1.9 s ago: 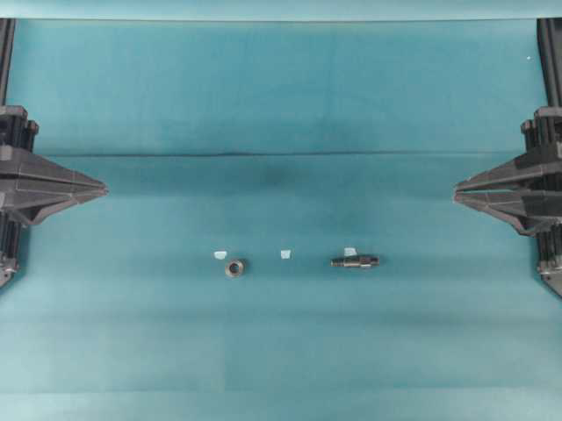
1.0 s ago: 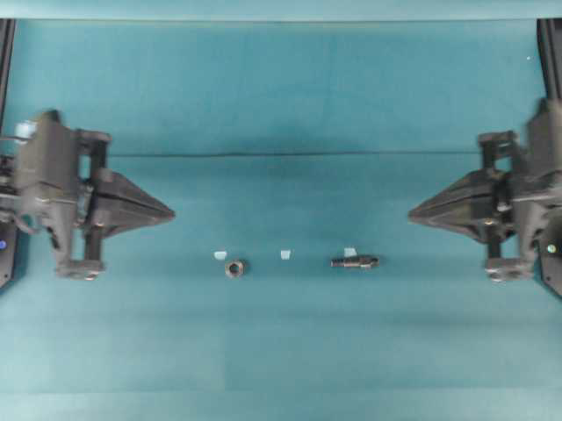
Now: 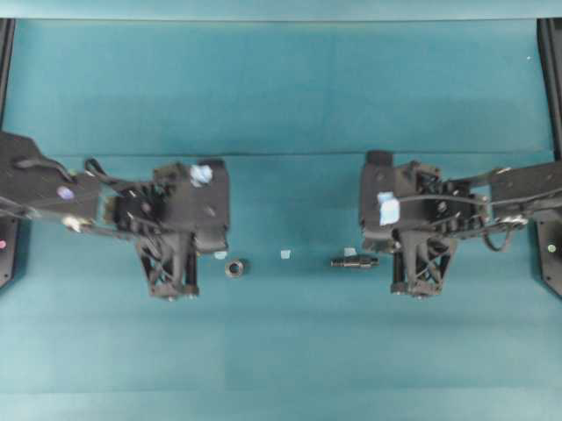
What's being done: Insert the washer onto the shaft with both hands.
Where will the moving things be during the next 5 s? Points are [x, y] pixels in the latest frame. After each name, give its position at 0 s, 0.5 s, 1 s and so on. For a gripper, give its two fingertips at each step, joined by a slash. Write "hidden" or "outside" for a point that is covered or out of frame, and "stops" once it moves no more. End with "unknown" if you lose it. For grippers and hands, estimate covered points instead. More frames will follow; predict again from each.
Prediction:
robot's left gripper: [230, 244]/[230, 246] [232, 252]/[232, 253] [232, 252]/[232, 255] [230, 236]/[231, 286] [237, 241]/[238, 290] [240, 244]/[242, 292] [241, 245]/[242, 292] [241, 245]/[243, 292] [241, 245]/[243, 292] [240, 247]/[242, 290] [240, 257]/[241, 277]
robot's right gripper: [366, 243]/[366, 243] [358, 249]/[358, 249] [361, 254]/[360, 248] [369, 282]/[366, 224] [365, 283]/[362, 226] [365, 285]/[361, 229] [362, 286]/[359, 230] [362, 285]/[359, 232] [364, 285]/[361, 233] [363, 281]/[361, 236] [362, 263]/[361, 258]

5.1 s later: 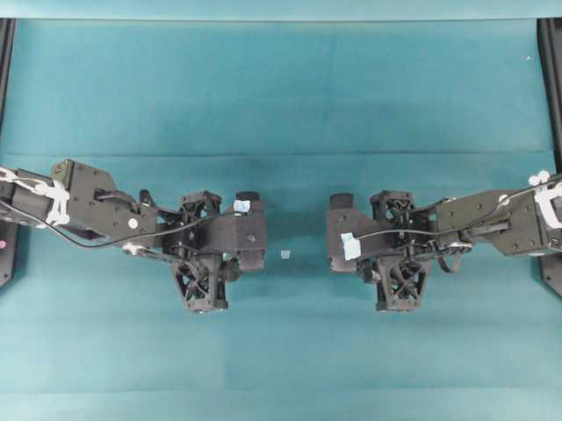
metal washer: [234, 266] [234, 266] hidden hidden [239, 266] [246, 263] [254, 256] [260, 256] [272, 256] [282, 262] [289, 265]
dark metal shaft: [354, 264] [354, 264] [353, 264] [351, 264] [334, 258] [331, 257] [328, 260] [324, 261] [319, 262] [315, 265] [311, 268]
robot's left gripper: [240, 257]/[241, 277] [241, 260]/[241, 279] [241, 260]/[241, 280] [238, 262]/[238, 282] [247, 256]/[247, 277] [252, 250]/[251, 272] [258, 242]/[258, 264] [263, 241]/[262, 264] [275, 243]/[275, 265] [289, 251]/[289, 273] [292, 253]/[292, 275]
robot's right gripper: [362, 263]/[361, 258] [362, 263]/[361, 258] [361, 263]/[361, 258] [357, 263]/[357, 257] [341, 259]/[340, 253] [338, 260]/[338, 255] [336, 264]/[336, 258] [331, 263]/[331, 257] [326, 264]/[326, 259] [324, 270]/[324, 264] [322, 273]/[322, 268]

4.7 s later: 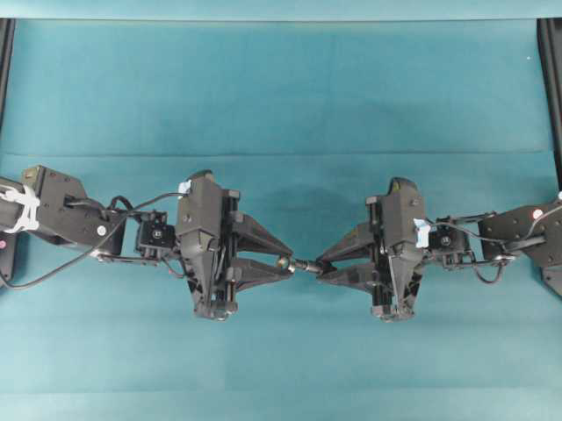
metal washer: [286, 264] [291, 266] [296, 267] [301, 268] [308, 268] [313, 268] [313, 268] [311, 268] stops
robot's left gripper: [291, 252]/[291, 273] [296, 253]/[296, 275] [298, 254]/[298, 275] [303, 255]/[303, 276] [307, 256]/[307, 277] [314, 258]/[315, 279] [314, 258]/[315, 279] [309, 242]/[311, 297] [304, 244]/[306, 296] [273, 235]/[272, 289] [219, 224]/[215, 280]

